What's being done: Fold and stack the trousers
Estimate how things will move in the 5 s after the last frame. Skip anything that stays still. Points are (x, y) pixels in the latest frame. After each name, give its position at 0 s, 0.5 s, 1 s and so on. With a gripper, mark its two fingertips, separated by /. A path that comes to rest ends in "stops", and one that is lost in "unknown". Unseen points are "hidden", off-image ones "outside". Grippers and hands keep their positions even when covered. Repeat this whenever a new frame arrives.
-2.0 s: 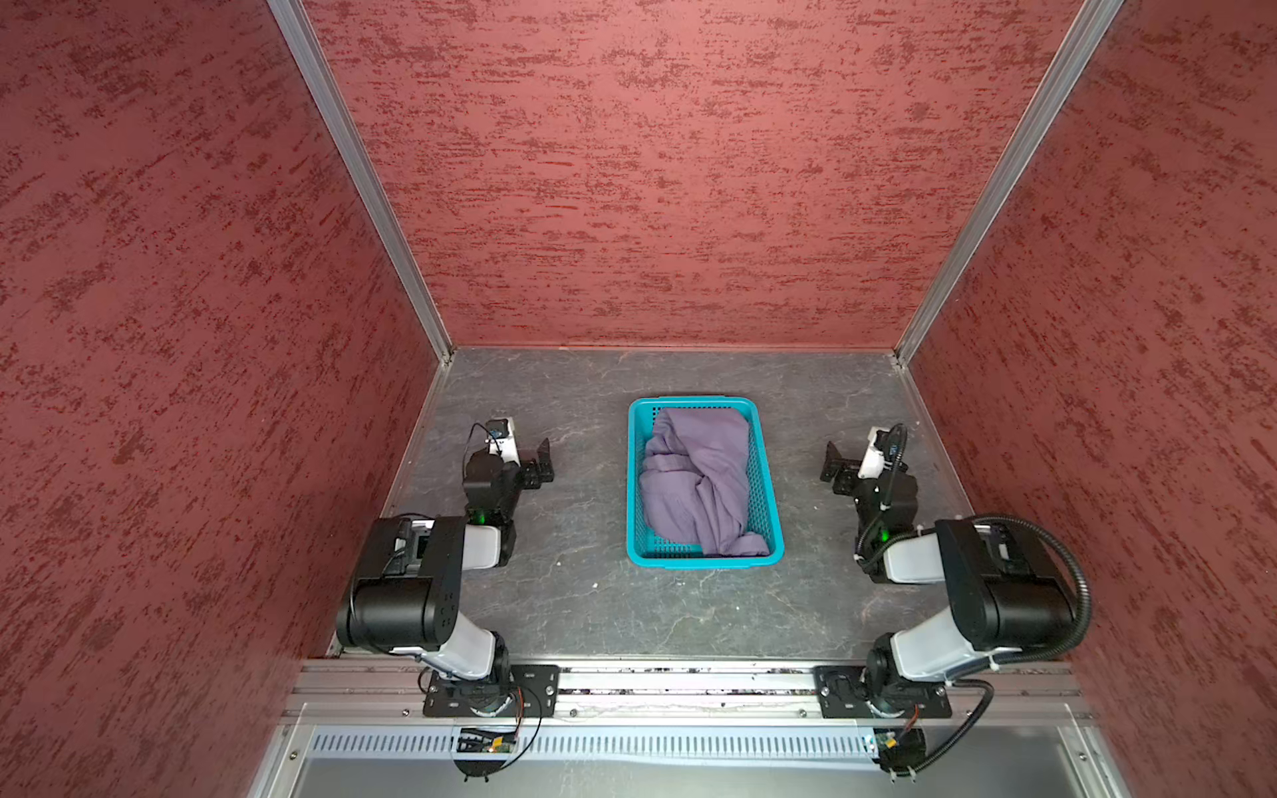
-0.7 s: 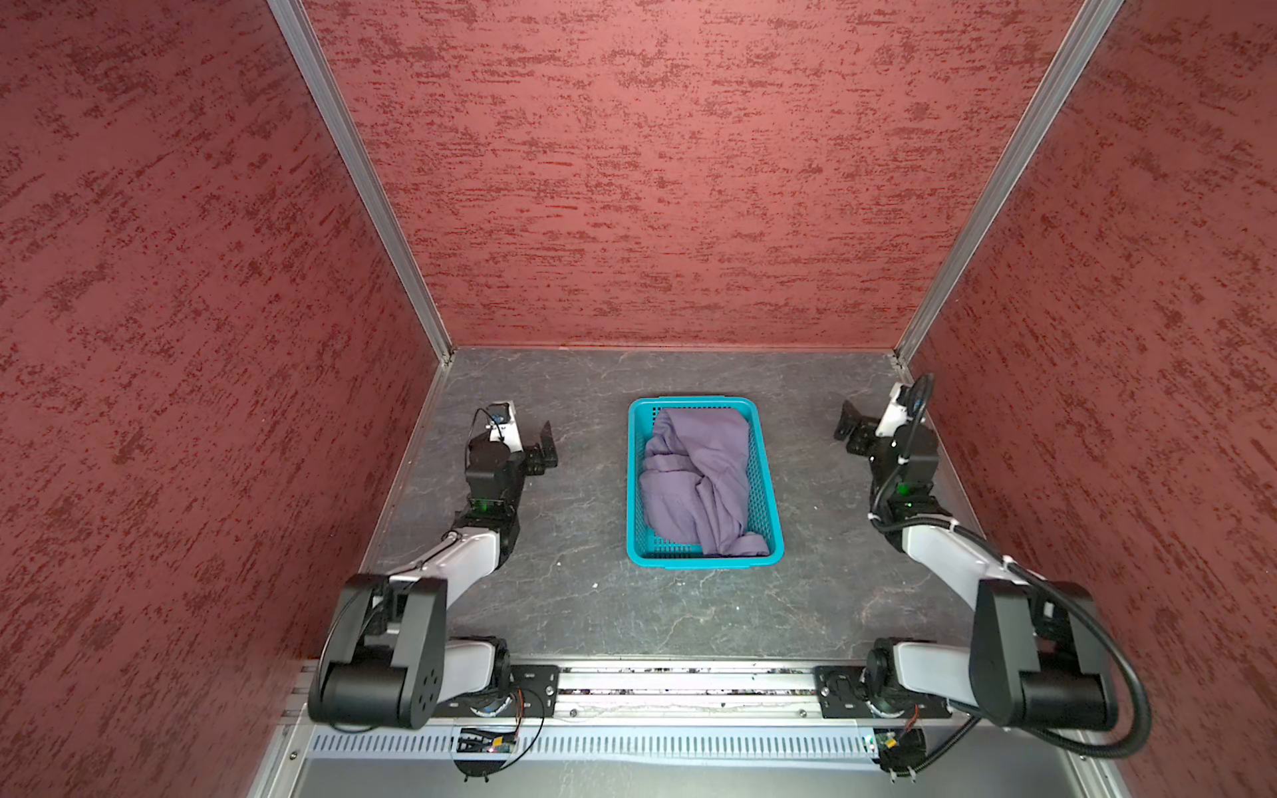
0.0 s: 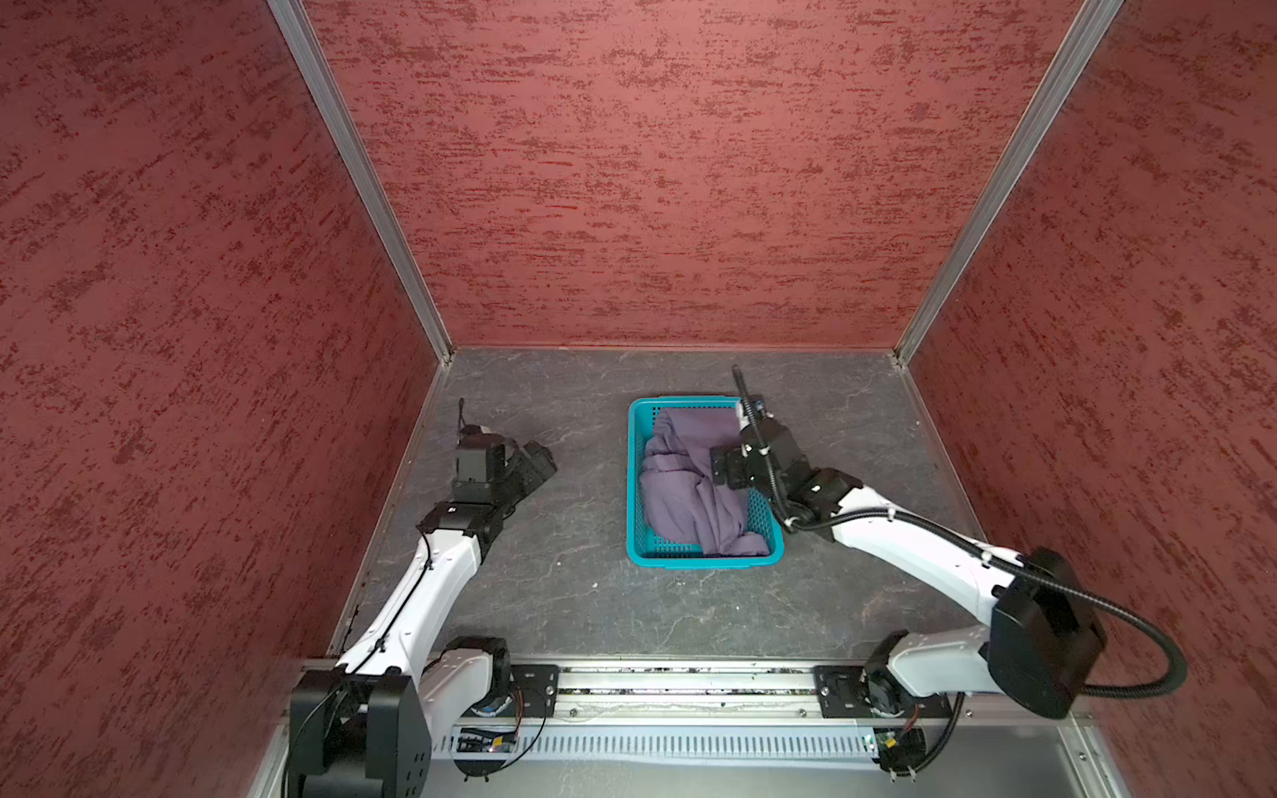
purple trousers: (698, 481) (698, 481) (700, 424) (694, 401) (650, 469) (636, 523) stops
teal plastic basket: (702, 483) (702, 483) (707, 451) (742, 432) (756, 418) (753, 414) (757, 408) (771, 394) (776, 390) (781, 386) (832, 387)
robot's left gripper: (513, 482)/(550, 453) (588, 503)/(624, 487) (632, 506)/(668, 496) (727, 496)/(773, 496) (519, 488)/(559, 466) (532, 512)/(576, 485) (591, 495)/(631, 471) (604, 496)/(644, 474) (610, 499)/(651, 477) (596, 504)/(638, 480) (597, 502)/(639, 478)
robot's right gripper: (713, 451)/(760, 444) (682, 494)/(695, 488) (700, 389)/(702, 388) (738, 292)/(740, 292) (611, 398)/(614, 396) (646, 439)/(657, 434) (728, 475)/(729, 474) (846, 450)/(848, 451) (717, 404)/(723, 404) (670, 403)/(677, 402) (730, 411)/(740, 411)

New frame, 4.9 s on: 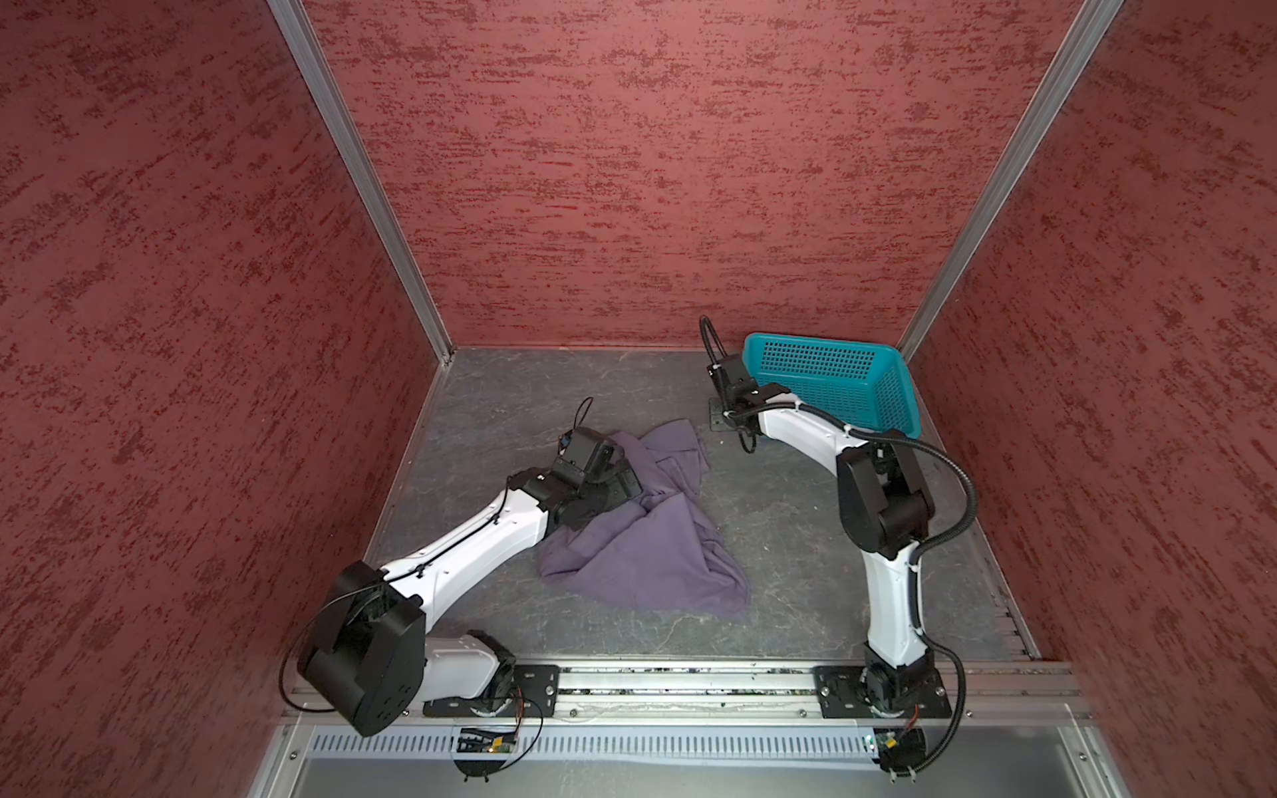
purple trousers: (645, 527) (645, 527) (645, 527) (646, 529) (635, 469) (591, 470) (579, 481) (567, 505) (559, 523) (620, 517) (643, 531)
teal plastic basket: (828, 387) (849, 389) stops
robot's left gripper: (594, 505)/(636, 481) (586, 497)/(629, 472) (538, 526)/(579, 495) (582, 549)/(606, 530) (562, 445)/(563, 444) (529, 380)/(529, 380) (519, 420)/(519, 420) (520, 445)/(521, 444) (519, 457)/(520, 456) (500, 468)/(501, 468) (505, 471)/(506, 471)
robot's right gripper: (724, 415)/(734, 415) (756, 414)/(768, 416) (653, 461)/(684, 458) (647, 479)/(649, 479) (764, 414)/(766, 414) (792, 475)/(800, 476) (717, 460)/(750, 459) (590, 460)/(618, 449) (587, 474)/(588, 474) (765, 411)/(777, 413) (794, 486)/(821, 494)

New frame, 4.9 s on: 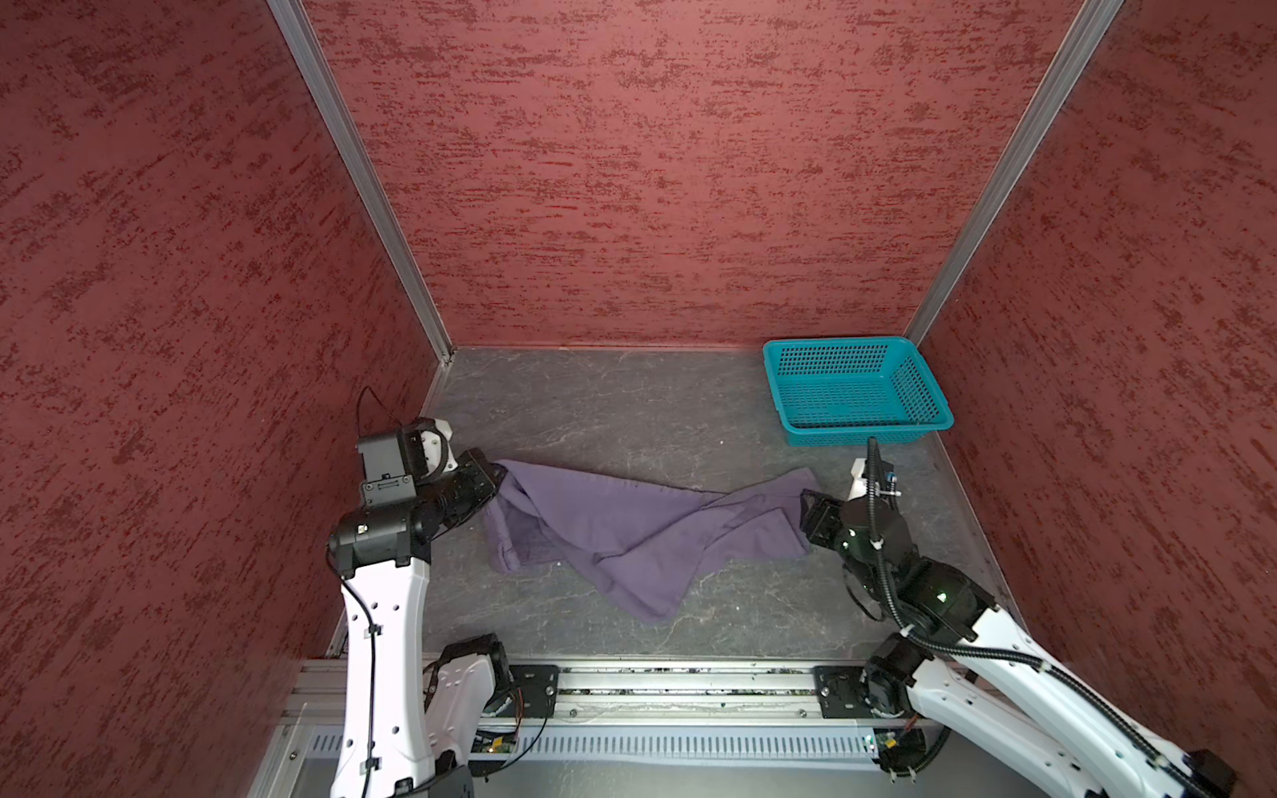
robot's left gripper: (503, 471)/(504, 470) (508, 470)/(509, 469) (511, 477)/(512, 476) (518, 463)/(518, 462) (510, 441)/(511, 440) (510, 444)/(511, 443) (512, 441)/(513, 441) (512, 427)/(513, 427) (542, 422)/(542, 422) (534, 446)/(535, 445) (512, 428)/(513, 427)
robot's right gripper: (801, 494)/(829, 503) (731, 467)/(742, 468) (704, 516)/(712, 515) (782, 519)/(782, 519) (834, 514)/(835, 514) (670, 502)/(701, 488) (622, 519)/(648, 498) (651, 501)/(652, 500) (773, 421)/(774, 421) (793, 430)/(794, 430) (718, 419)/(719, 419)

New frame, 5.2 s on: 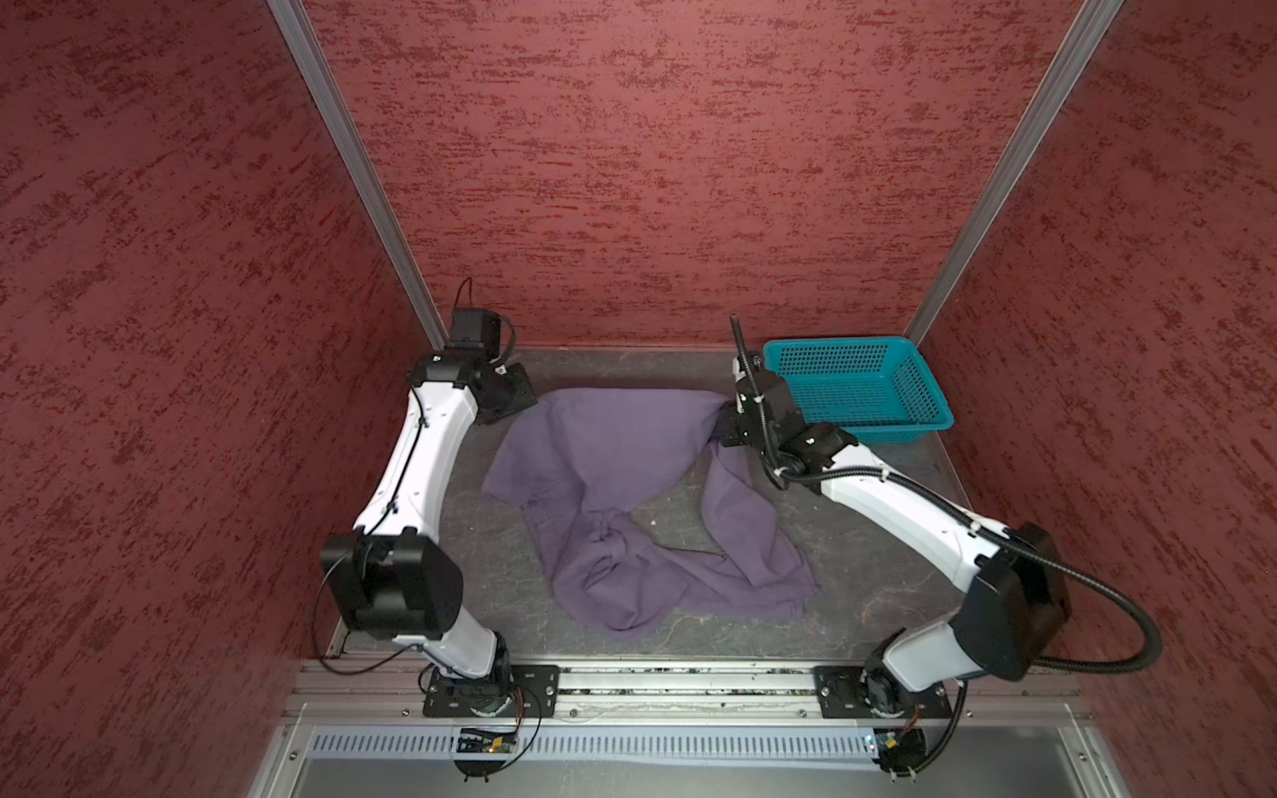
purple trousers: (642, 507) (652, 517) (654, 518) (655, 515) (668, 507) (672, 521) (666, 523) (640, 531) stops
robot's left gripper: (505, 407)/(529, 396) (477, 469)/(526, 446) (510, 507)/(542, 485) (517, 510)/(523, 504) (514, 516)/(519, 511) (521, 484)/(542, 468) (544, 474)/(561, 462) (474, 513)/(490, 497) (525, 468)/(548, 457) (541, 519)/(564, 509) (542, 519)/(565, 507)
robot's right gripper: (725, 409)/(739, 407) (760, 463)/(791, 463) (781, 524)/(795, 527) (773, 518)/(773, 518) (889, 405)/(892, 406) (855, 466)/(872, 471) (813, 494)/(813, 494) (795, 497)/(801, 498) (713, 468)/(732, 469) (706, 468)/(718, 470) (736, 490)/(736, 490)

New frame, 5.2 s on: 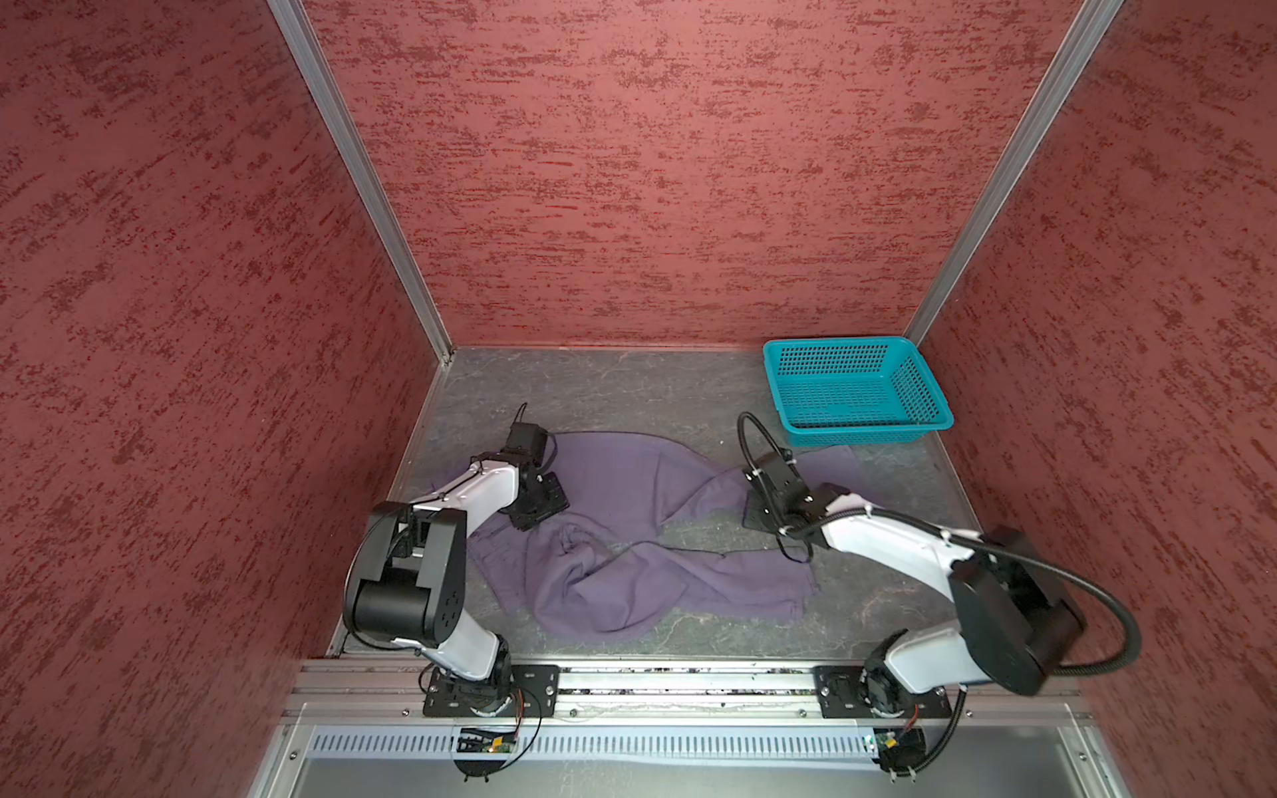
robot's left gripper: (539, 519)/(561, 506) (535, 512)/(558, 499) (628, 491)/(654, 492) (573, 510)/(603, 503) (502, 542)/(534, 521) (503, 534)/(513, 524) (460, 535)/(467, 526) (439, 528)/(447, 517) (467, 530)/(494, 504) (469, 536)/(497, 509) (475, 545)/(502, 519)
robot's right gripper: (759, 513)/(759, 513) (838, 504)/(840, 505) (836, 480)/(841, 481) (815, 464)/(840, 473) (819, 470)/(819, 470) (847, 461)/(847, 461) (860, 453)/(864, 455) (871, 423)/(882, 430) (851, 460)/(873, 474) (844, 458)/(845, 458) (863, 402)/(864, 402)

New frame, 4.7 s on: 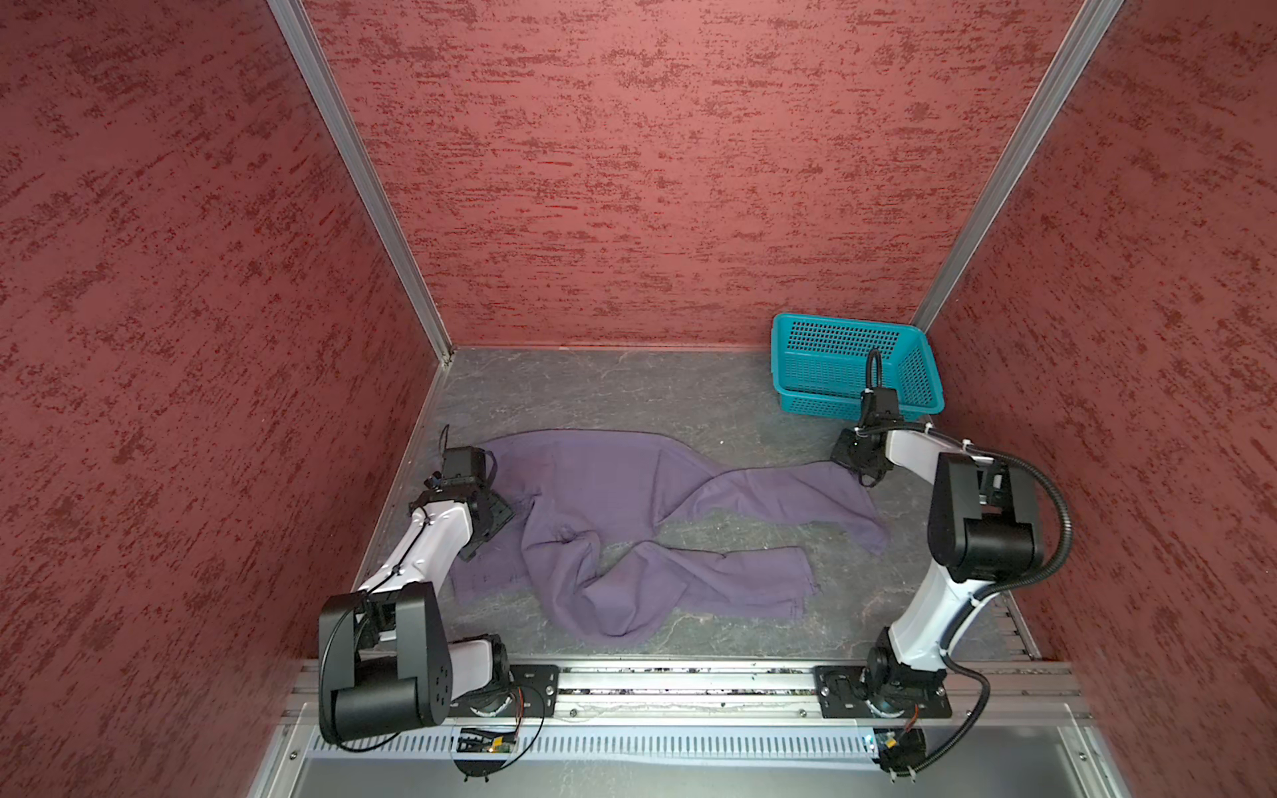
purple trousers: (631, 527) (635, 511) (643, 519) (645, 521) (645, 521) (652, 513) stops
robot's left gripper: (472, 542)/(499, 516) (475, 551)/(501, 523) (474, 550)/(498, 521) (501, 513)/(530, 492) (569, 514)/(599, 503) (580, 510)/(610, 500) (563, 516)/(591, 502) (505, 525)/(532, 505) (478, 515)/(518, 480) (487, 507)/(516, 479) (497, 531)/(524, 504)
robot's right gripper: (847, 460)/(847, 461) (893, 366)/(894, 366) (919, 528)/(929, 545) (893, 487)/(914, 517) (871, 500)/(878, 511) (920, 390)/(920, 390) (866, 511)/(883, 532) (857, 463)/(875, 480) (739, 540)/(773, 537) (773, 579)/(803, 585) (789, 576)/(821, 592)

